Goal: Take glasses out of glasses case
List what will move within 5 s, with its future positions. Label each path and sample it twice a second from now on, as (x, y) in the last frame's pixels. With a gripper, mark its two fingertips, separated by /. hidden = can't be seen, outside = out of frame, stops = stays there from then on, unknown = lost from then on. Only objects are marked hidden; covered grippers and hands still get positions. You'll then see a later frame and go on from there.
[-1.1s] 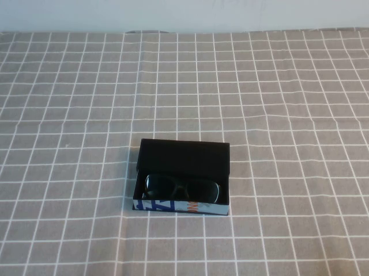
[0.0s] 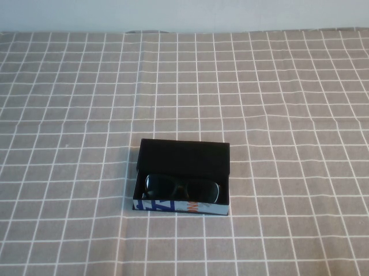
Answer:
black-framed glasses: (182, 189) (182, 189) (182, 189) (183, 193) (184, 195) (184, 195) (184, 195) (184, 195) (184, 190) (219, 167) (268, 184)
robot's right gripper: outside outside outside (289, 169)/(289, 169) (186, 192)/(189, 181) (180, 198)/(182, 181) (181, 191)/(182, 177) (183, 196)/(184, 181) (184, 198)/(184, 186) (189, 156)/(191, 152) (276, 186)/(280, 186)

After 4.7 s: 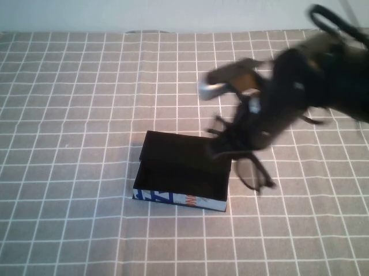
black-framed glasses: (242, 155) (285, 202) stops
robot's right gripper: (231, 152)/(235, 150) (278, 193)/(283, 193) (271, 194)/(294, 195) (338, 198)/(343, 198) outside outside outside outside outside stops

